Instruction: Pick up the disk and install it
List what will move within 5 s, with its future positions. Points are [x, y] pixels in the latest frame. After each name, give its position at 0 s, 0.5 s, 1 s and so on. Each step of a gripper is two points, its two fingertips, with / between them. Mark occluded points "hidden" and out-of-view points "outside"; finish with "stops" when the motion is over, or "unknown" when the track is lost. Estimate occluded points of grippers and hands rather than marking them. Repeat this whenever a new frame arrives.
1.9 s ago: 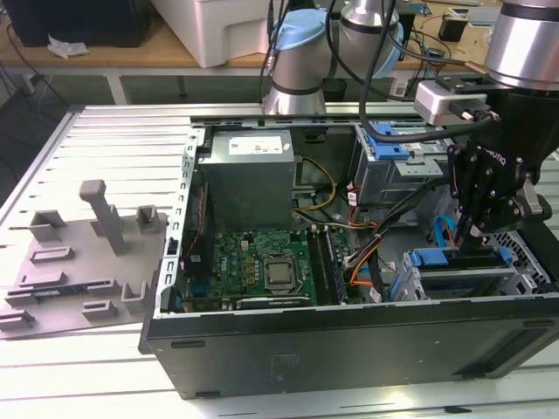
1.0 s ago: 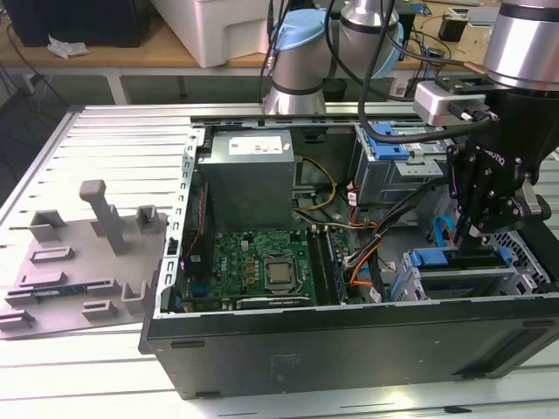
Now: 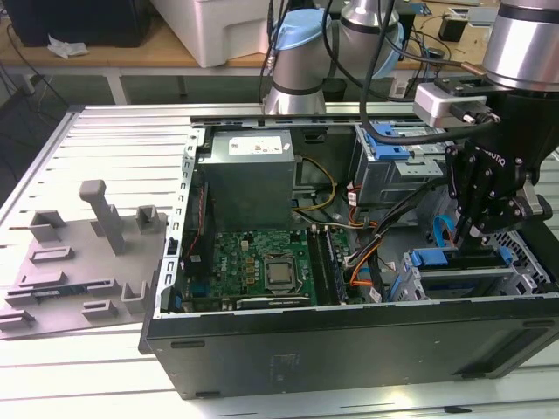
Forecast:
gripper: [466, 239]/[469, 242] [466, 239]/[469, 242] [465, 242]/[468, 246] [465, 244]/[468, 248] [465, 244]/[468, 248] [465, 244]/[469, 248] [465, 244]/[469, 248] [465, 244]/[469, 248] [460, 233]/[478, 254] [458, 223]/[487, 254] [460, 217]/[491, 250]

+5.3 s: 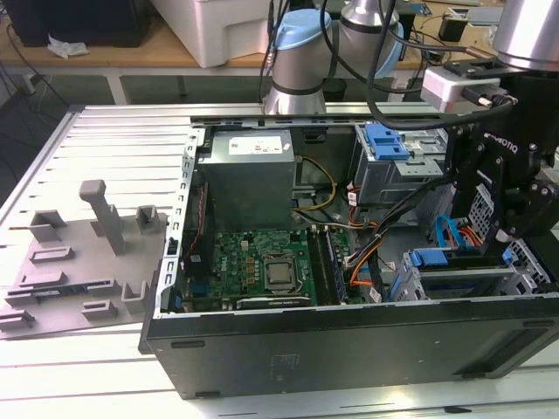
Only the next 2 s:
gripper: [461, 215]/[492, 247] [461, 214]/[492, 246] [463, 215]/[491, 244] [471, 227]/[479, 235] [475, 231]/[475, 231]

